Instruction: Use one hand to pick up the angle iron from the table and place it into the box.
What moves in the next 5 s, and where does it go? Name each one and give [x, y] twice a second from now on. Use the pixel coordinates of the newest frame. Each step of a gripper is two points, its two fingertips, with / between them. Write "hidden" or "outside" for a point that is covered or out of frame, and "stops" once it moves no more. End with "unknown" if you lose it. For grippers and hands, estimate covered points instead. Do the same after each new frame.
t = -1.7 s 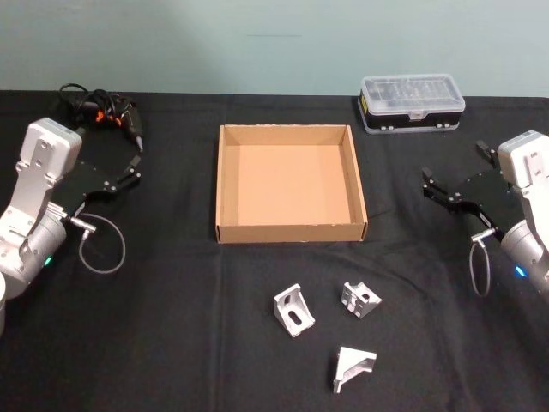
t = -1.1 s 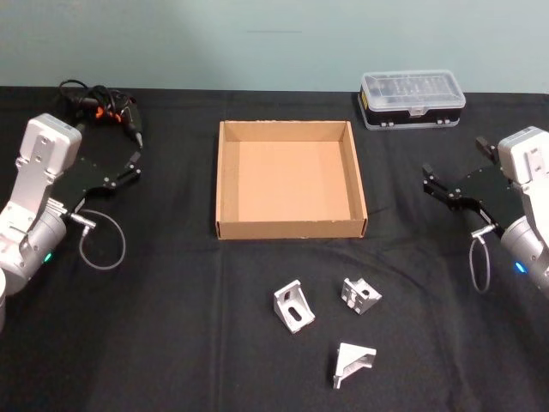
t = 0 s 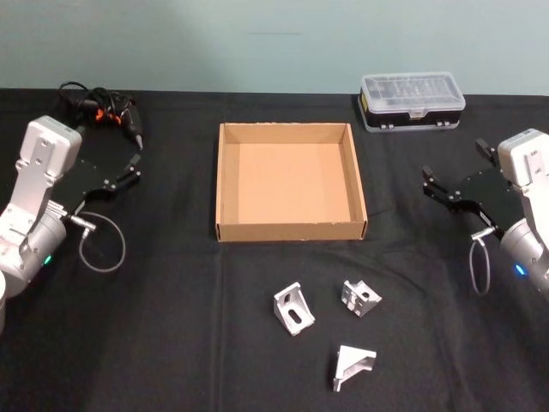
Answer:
robot's right gripper: [427, 172]/[477, 145] [425, 165]/[477, 138] [435, 126]/[491, 98] [403, 142]/[457, 108] [370, 206]/[414, 170] [353, 270]/[390, 230] [347, 303]/[379, 260] [352, 312]/[385, 270] [348, 316]/[380, 275] [342, 319]/[374, 277] [346, 316]/[372, 283]

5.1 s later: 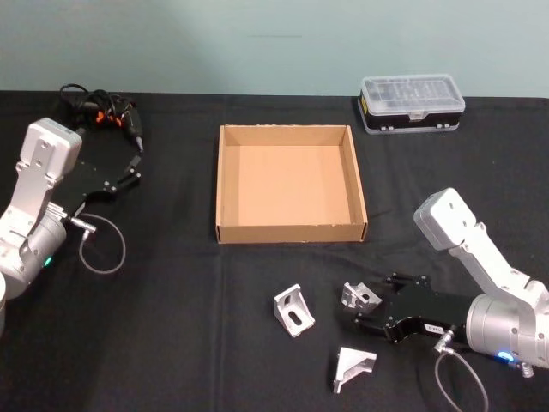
silver angle bracket: [361, 298] [359, 274] [357, 249] [355, 225] [348, 178] [340, 143] [330, 154] [326, 168] [328, 188] [329, 198] [329, 198]
robot's right gripper: [349, 313]/[372, 284] [365, 296]/[374, 286] [364, 290]/[369, 284] [357, 226]/[362, 221] [364, 156]/[370, 150] [338, 149]/[343, 143] [329, 158]/[334, 153] [325, 169]/[330, 164] [321, 179]/[329, 170] [312, 187]/[335, 162] [315, 167]/[351, 132]

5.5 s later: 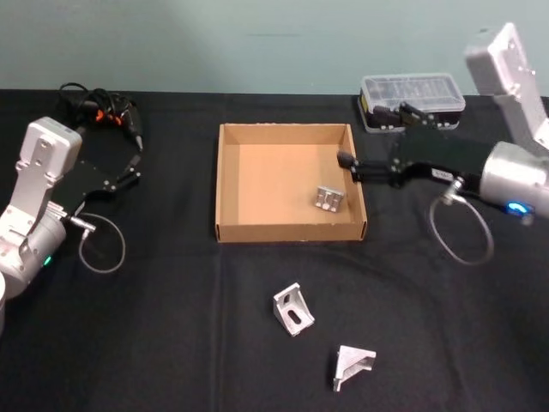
silver angle bracket: [353, 366] [353, 366] [353, 366] [353, 366] [353, 366] [353, 366] [353, 366] [353, 366] [353, 358] [349, 350] [340, 278]
robot's right gripper: [341, 158]/[376, 114] [359, 247]/[379, 192] [366, 322]/[378, 264] [371, 357]/[376, 297] [371, 378]/[373, 315] [372, 386]/[373, 324] [366, 386]/[367, 325] [358, 377]/[359, 325] [359, 356]/[360, 333] [361, 342]/[361, 335] [346, 298]/[347, 290]

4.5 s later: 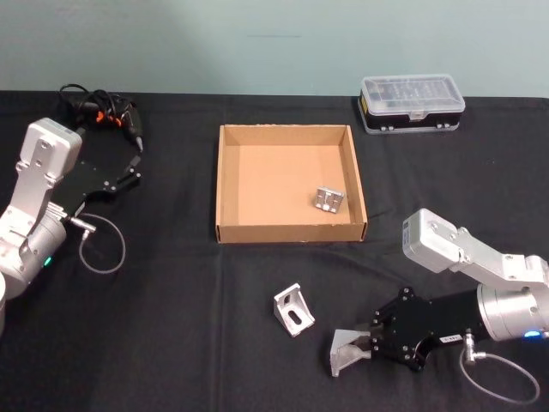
silver angle bracket: [349, 350] [340, 278] [332, 200] [320, 164] [307, 147] [301, 155] [308, 162] [319, 169] stops
robot's right gripper: [361, 342]/[361, 335] [346, 298]/[347, 290] [347, 199]/[350, 192] [341, 151]/[345, 145] [319, 148]/[323, 143] [312, 157]/[315, 151] [314, 158]/[318, 151] [305, 170]/[321, 144] [299, 178]/[324, 137] [300, 159]/[329, 118] [308, 131]/[344, 86]

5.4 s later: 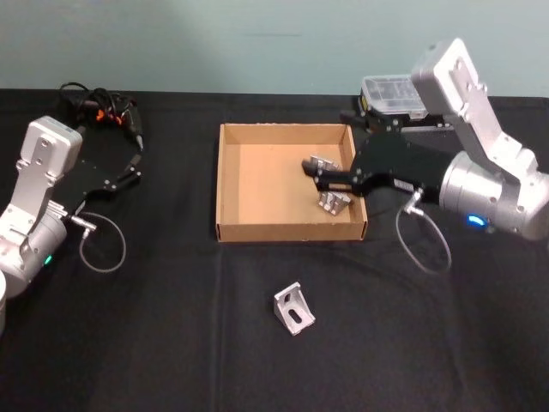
silver angle bracket: [293, 309] [293, 309] [293, 309] [293, 309] [293, 309] [293, 309] [293, 309] [293, 308] [293, 292] [291, 232] [292, 176]
robot's right gripper: [307, 170]/[342, 121] [295, 259]/[327, 209] [292, 283]/[323, 233] [282, 305]/[312, 256] [270, 318]/[299, 270] [266, 324]/[295, 276] [268, 327]/[297, 279] [276, 316]/[293, 288] [277, 313]/[291, 289] [262, 265]/[278, 241] [277, 178]/[295, 155]

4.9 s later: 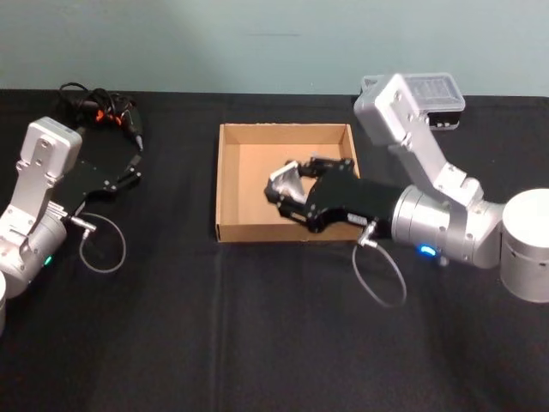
silver angle bracket: [289, 185] [303, 143] [292, 153] [281, 162] [271, 172] [268, 184] [267, 191] stops
robot's right gripper: [270, 194]/[288, 170] [286, 151]/[304, 130] [267, 159]/[284, 139] [259, 172]/[274, 153] [257, 180]/[271, 161] [252, 188]/[272, 161] [249, 193]/[279, 155] [258, 164]/[291, 125] [331, 131]/[375, 97] [372, 144]/[420, 116] [370, 144]/[418, 116]

